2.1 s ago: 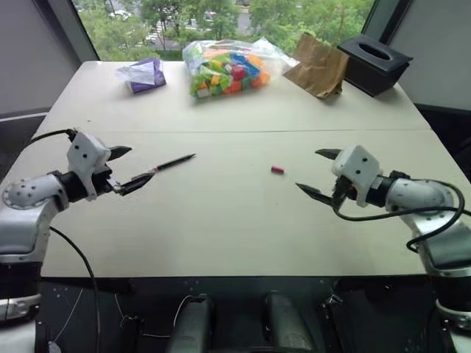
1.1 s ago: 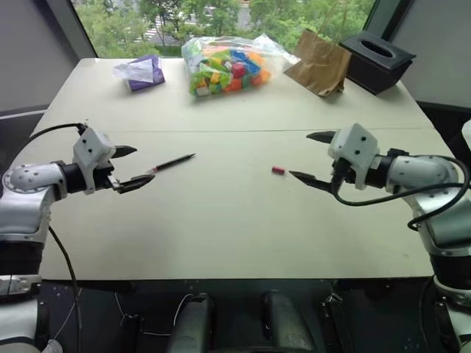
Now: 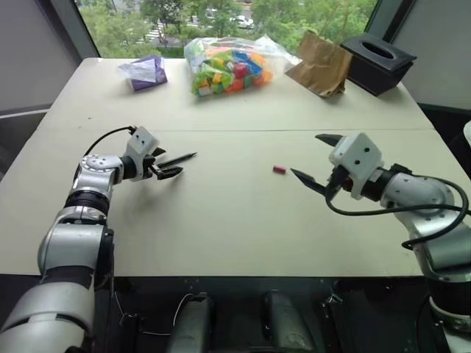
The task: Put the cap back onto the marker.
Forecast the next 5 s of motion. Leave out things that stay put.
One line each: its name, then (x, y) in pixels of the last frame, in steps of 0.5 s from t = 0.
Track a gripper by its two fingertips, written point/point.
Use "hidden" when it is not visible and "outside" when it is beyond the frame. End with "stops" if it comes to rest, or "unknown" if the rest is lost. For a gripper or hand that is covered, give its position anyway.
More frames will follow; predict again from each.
black marker: (171, 163) (171, 163) (174, 164) (180, 162) (185, 171) (182, 176) (180, 176) (187, 177) (203, 177) (210, 175) (212, 174)
red marker cap: (278, 170) (278, 170) (278, 170) (278, 170) (278, 170) (278, 170) (277, 170) (273, 167) (265, 168) (255, 172) (252, 171)
left gripper: (166, 152)/(183, 168) (171, 155)/(185, 169) (177, 162)/(179, 165) (183, 158)/(185, 162) (187, 168)/(189, 172) (185, 174)/(187, 177) (183, 174)/(185, 177) (191, 174)/(192, 178) (207, 174)/(208, 179) (214, 172)/(215, 177) (216, 171)/(216, 176)
right gripper: (315, 136)/(290, 168) (318, 135)/(292, 167) (322, 133)/(296, 165) (311, 140)/(286, 168) (289, 155)/(273, 178) (283, 158)/(270, 177) (279, 163)/(269, 177) (274, 165)/(272, 170) (266, 165)/(265, 171) (256, 169)/(255, 175) (253, 169)/(251, 175)

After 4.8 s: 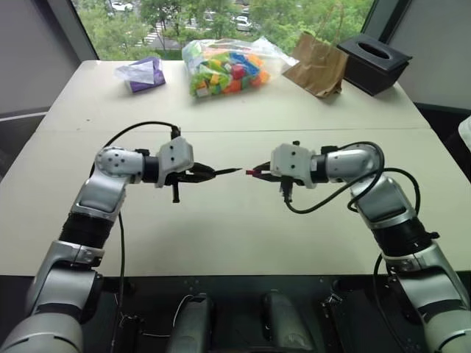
red marker cap: (252, 172) (250, 171) (247, 170) (252, 170) (255, 170) (251, 171) (247, 173) (244, 176) (244, 176) (241, 173) (237, 162)
right gripper: (253, 169)/(252, 175) (252, 168)/(250, 174) (249, 166)/(247, 174) (253, 166)/(252, 173) (256, 166)/(255, 173) (252, 167)/(250, 174) (247, 170)/(247, 176) (245, 172)/(244, 179) (245, 173)/(245, 179) (243, 169)/(242, 179) (240, 156)/(238, 187)

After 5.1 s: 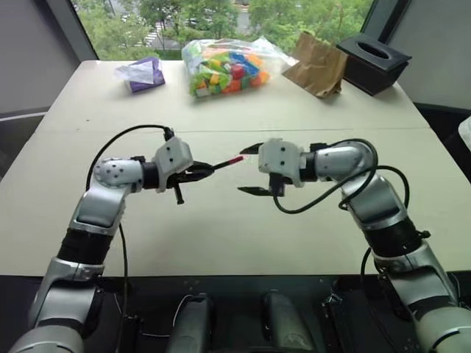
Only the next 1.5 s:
black marker: (214, 168) (146, 166) (129, 196) (129, 196)
red marker cap: (236, 160) (157, 148) (136, 176) (136, 176)
left gripper: (213, 166)/(214, 171) (145, 165)/(149, 168) (125, 194)/(137, 195) (113, 191)/(151, 194)
right gripper: (239, 153)/(237, 188) (261, 147)/(249, 179) (262, 142)/(249, 175) (266, 141)/(252, 174)

